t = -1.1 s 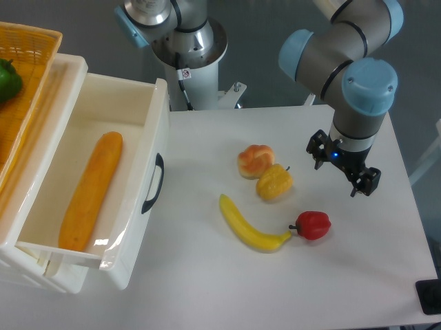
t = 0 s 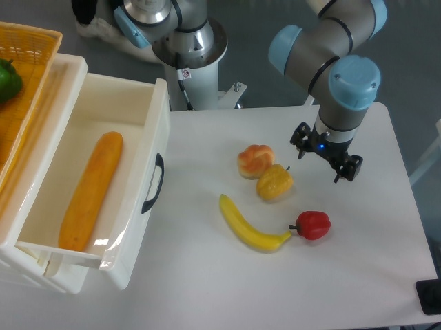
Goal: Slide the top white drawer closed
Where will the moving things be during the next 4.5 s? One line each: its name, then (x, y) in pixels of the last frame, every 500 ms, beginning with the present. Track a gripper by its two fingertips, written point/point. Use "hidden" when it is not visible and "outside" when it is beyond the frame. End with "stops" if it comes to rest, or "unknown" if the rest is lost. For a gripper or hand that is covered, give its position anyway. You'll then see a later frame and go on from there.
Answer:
top white drawer: (101, 177) (101, 177) (101, 177) (101, 177) (101, 177) (92, 176) (69, 172) (50, 170) (39, 168) (36, 168)
long orange baguette: (91, 190) (91, 190) (91, 190) (91, 190) (91, 190) (83, 189) (60, 186) (41, 183) hidden hidden
gripper: (335, 178)/(302, 156) (297, 174)/(292, 172) (243, 198)/(243, 198) (193, 199)/(193, 199) (166, 188)/(166, 188) (155, 180)/(155, 180) (125, 180)/(125, 180) (106, 177)/(106, 177) (94, 174)/(94, 174) (101, 177)/(98, 175)

